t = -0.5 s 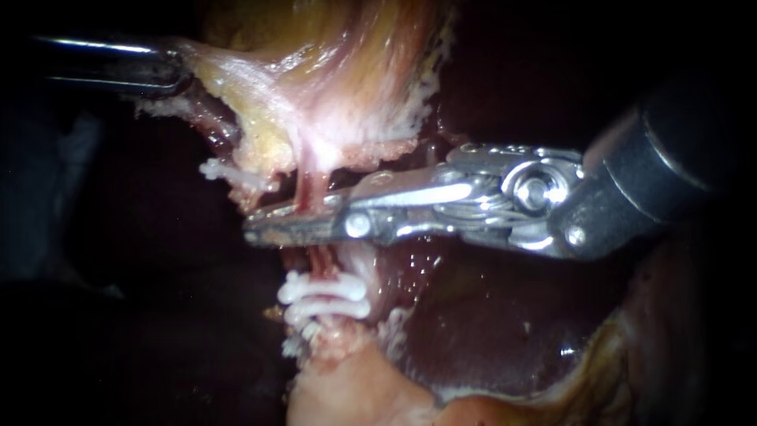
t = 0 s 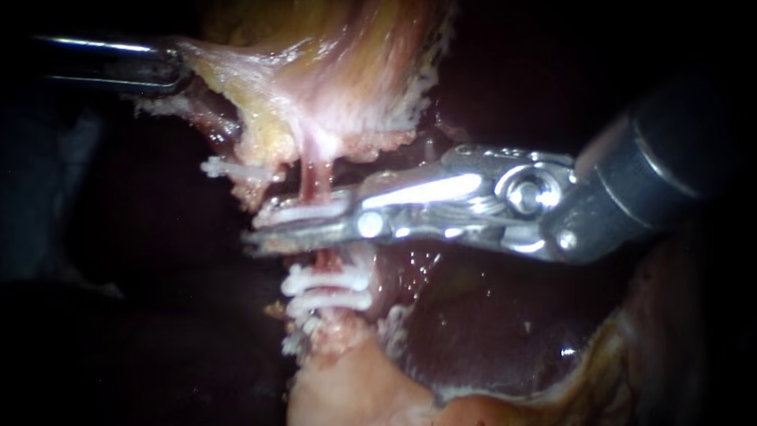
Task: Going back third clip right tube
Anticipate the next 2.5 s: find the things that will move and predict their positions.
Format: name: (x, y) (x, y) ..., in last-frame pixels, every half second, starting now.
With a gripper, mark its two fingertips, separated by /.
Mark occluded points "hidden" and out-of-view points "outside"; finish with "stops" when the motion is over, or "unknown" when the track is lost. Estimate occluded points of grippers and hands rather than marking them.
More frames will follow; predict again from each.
white surgical clip: (302, 214) (309, 198) (312, 193) (312, 193) (325, 195) (345, 198)
yellowish gallbladder: (319, 71) (317, 67) (317, 66) (317, 66) (326, 69) (341, 73)
left gripper: (189, 54)/(189, 83) (188, 55)/(188, 84) (188, 57)/(188, 85) (188, 57)/(188, 85) (206, 64)/(205, 93) (232, 76)/(231, 104)
right gripper: (259, 208)/(246, 245) (274, 192)/(271, 242) (307, 184)/(307, 250) (410, 194)/(407, 268) (444, 202)/(443, 279) (446, 202)/(444, 279)

